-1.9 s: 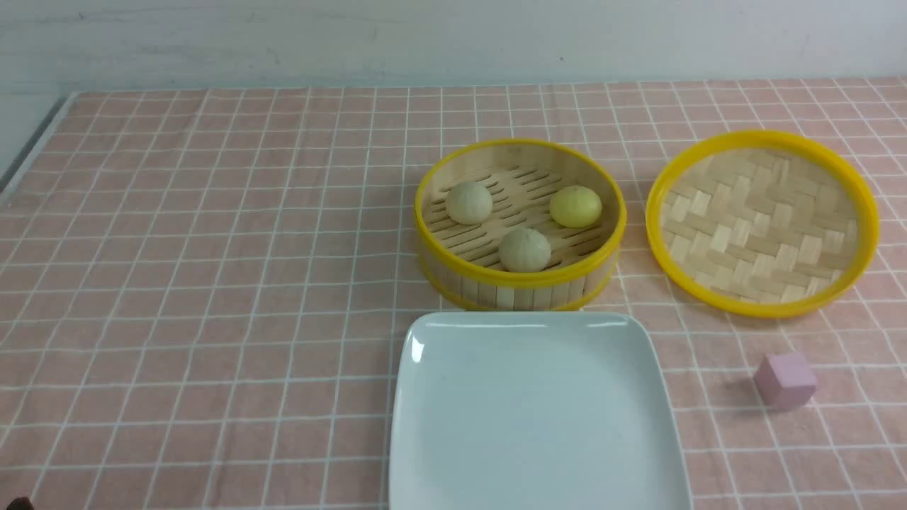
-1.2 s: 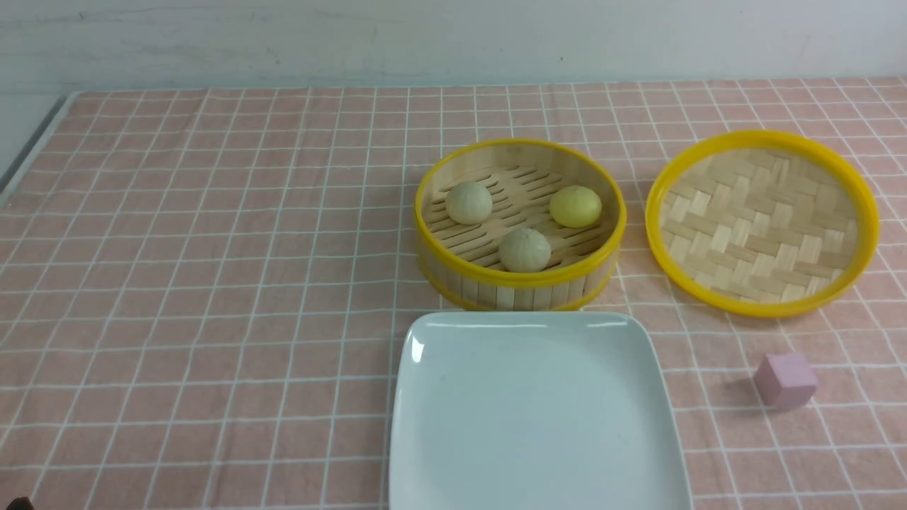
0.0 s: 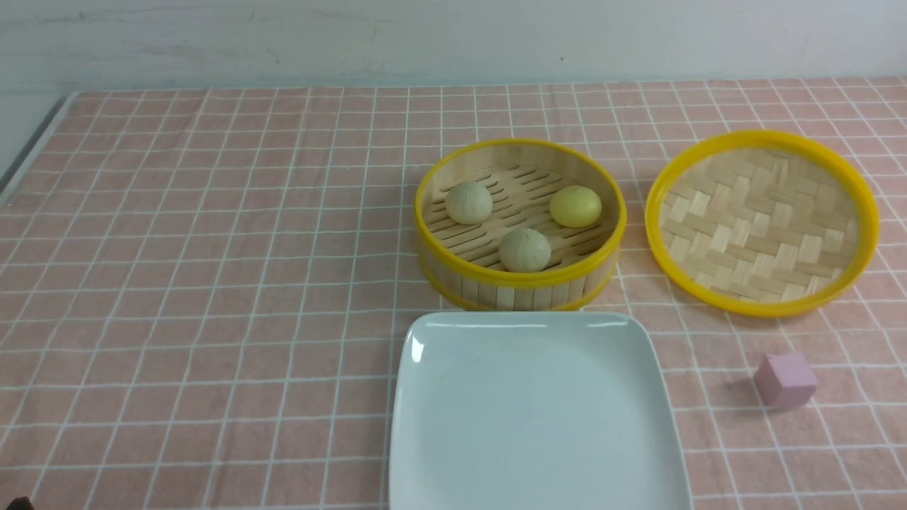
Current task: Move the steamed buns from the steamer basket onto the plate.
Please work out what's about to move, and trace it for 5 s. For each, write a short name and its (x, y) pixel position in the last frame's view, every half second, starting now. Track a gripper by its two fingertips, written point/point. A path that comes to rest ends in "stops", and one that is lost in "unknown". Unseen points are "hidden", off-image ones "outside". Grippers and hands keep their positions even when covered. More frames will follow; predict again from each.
robot's left gripper: outside outside outside outside outside outside/(18, 488) outside outside outside (144, 389)/(187, 401) (128, 257)/(187, 280)
robot's right gripper: outside outside outside outside outside outside outside outside outside (898, 248)/outside (799, 193)/(817, 173)

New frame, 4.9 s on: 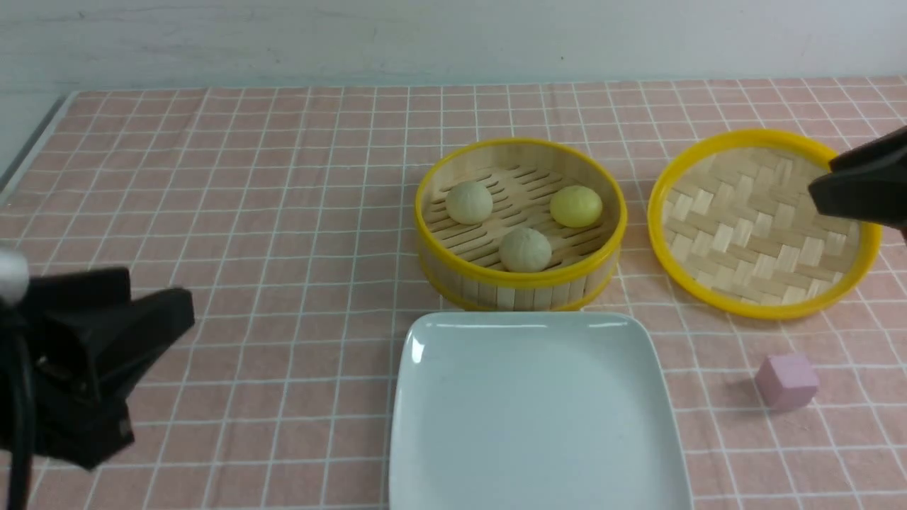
robot's left gripper: (135, 296)/(189, 318) (197, 271)/(243, 287) (256, 265)/(293, 270) (274, 162)/(299, 146) (269, 236)/(298, 262) (265, 239)/(294, 260) (251, 219)/(283, 220) (193, 203)/(230, 195) (4, 146)/(59, 140) outside (56, 252)/(86, 257)
robot's right gripper: (817, 196)/(836, 176) (749, 185)/(763, 166) (744, 189)/(758, 171) (743, 194)/(756, 176) (741, 186)/(755, 168) (743, 177)/(758, 159) (745, 172)/(760, 154) stops

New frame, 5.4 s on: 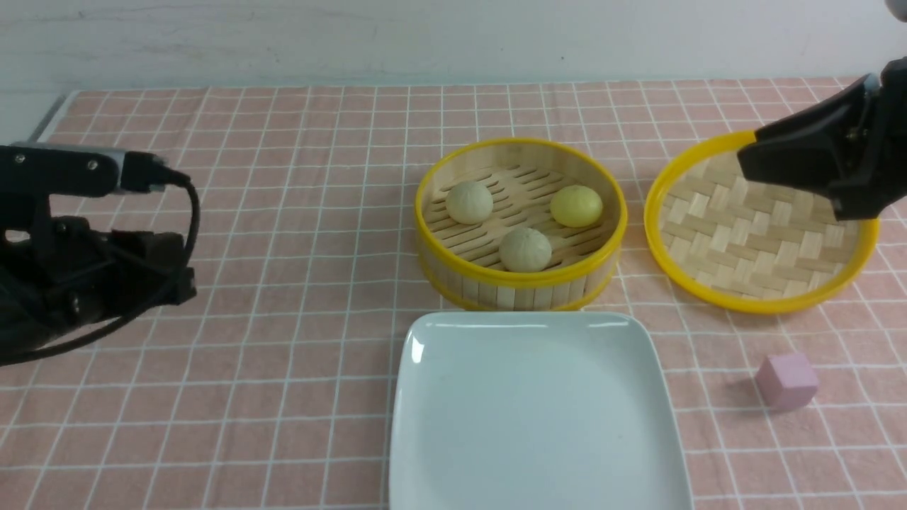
yellow bun: (575, 207) (575, 207) (575, 207) (575, 207) (575, 207) (575, 207) (575, 207) (576, 206) (589, 161) (610, 165) (619, 323)
robot's left gripper: (153, 240)/(179, 243) (293, 254)/(308, 244) (278, 456)/(296, 458) (114, 273)/(143, 280) (147, 169)/(199, 181) (171, 181)/(222, 190) (179, 200)/(228, 210) (180, 203)/(228, 213) (179, 199)/(227, 209) (167, 171)/(218, 180) (171, 173)/(216, 180)
robot's right gripper: (741, 162)/(756, 145) (739, 158)/(755, 142) (723, 170)/(738, 156) (717, 160)/(731, 145) (673, 182)/(686, 163) (587, 185)/(600, 165) (569, 208)/(588, 183) (569, 210)/(585, 188) (581, 152)/(582, 151) (613, 100)/(614, 100) (629, 352)/(630, 351)

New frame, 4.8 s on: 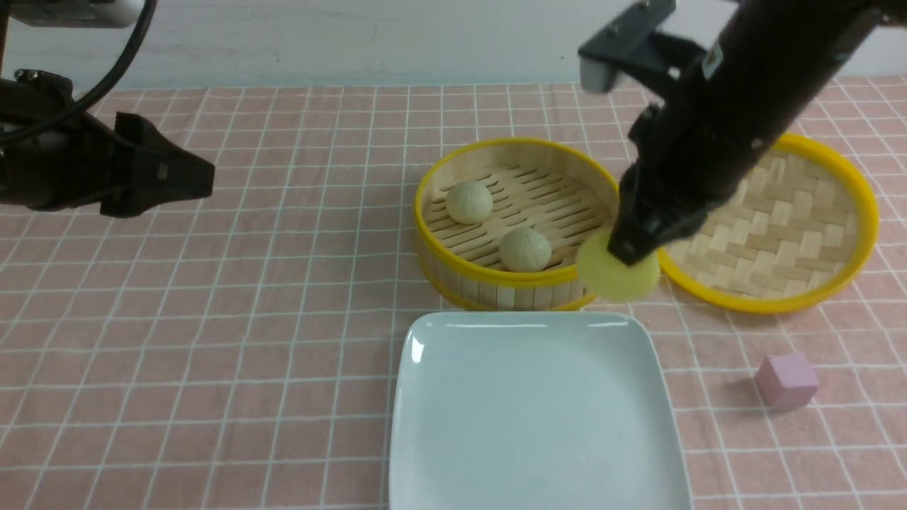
yellow bun: (618, 265) (620, 381) (620, 388) (621, 406) stops
white bun: (524, 251) (524, 251) (524, 251) (524, 251) (524, 251) (525, 251) (528, 251) (551, 222) (603, 139) (585, 310) (548, 386)
robot's left gripper: (169, 172)/(216, 180) (175, 179)/(218, 187) (176, 182)/(218, 189) (183, 197)/(223, 205) (187, 208)/(227, 217) (188, 209)/(227, 218) (188, 209)/(227, 218) (188, 209)/(227, 218) (185, 202)/(225, 211) (181, 191)/(222, 199) (180, 188)/(221, 195)
robot's right gripper: (613, 250)/(614, 250) (608, 373)/(609, 373) (603, 383)/(617, 362) (571, 245)/(602, 212) (518, 220)/(544, 194) (504, 241)/(528, 215) (500, 251)/(521, 227) (533, 237)/(534, 235) (624, 90)/(626, 88) (591, 331)/(593, 329) (532, 386)/(533, 384)

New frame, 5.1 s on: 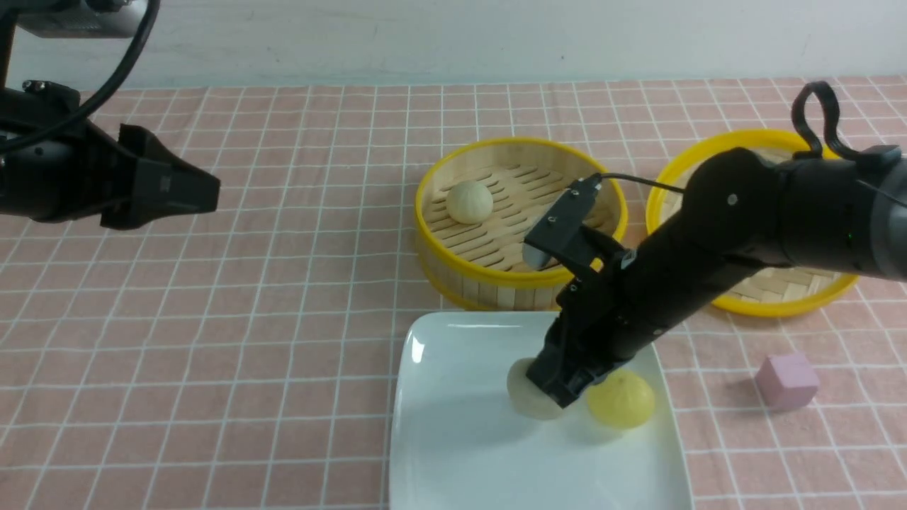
white bun: (469, 203) (469, 203) (469, 203) (469, 203) (469, 203) (469, 203) (469, 203) (469, 203) (469, 203) (461, 152) (450, 89)
robot's left gripper: (180, 188)/(221, 195) (180, 188)/(221, 195) (221, 164)/(258, 174) (231, 150)/(266, 163) (243, 116)/(278, 133) (418, 119)/(457, 133) (440, 129)/(473, 143) (456, 156)/(486, 182) (450, 157)/(481, 185) (458, 179)/(488, 205) (474, 172)/(475, 173)
robot's right gripper: (528, 381)/(529, 380) (511, 376)/(534, 344) (577, 119)/(621, 67) (866, 20)/outside outside outside outside outside stops

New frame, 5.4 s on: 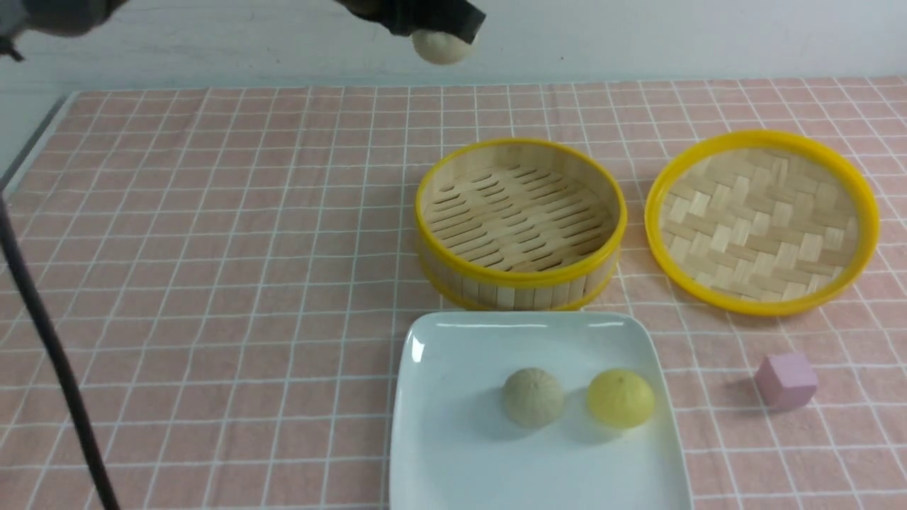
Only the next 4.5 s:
white bun: (442, 38) (448, 165) (453, 291) (458, 392) (458, 394) (447, 407) stops
robot's left gripper: (450, 21)/(453, 22) (462, 201)/(464, 202) (471, 357)/(473, 358) (460, 394)/(462, 396) (455, 368)/(470, 378) (423, 290)/(474, 323) (404, 66)/(454, 88) (416, 43)/(446, 56) (426, 31)/(456, 43) (434, 34)/(464, 46)

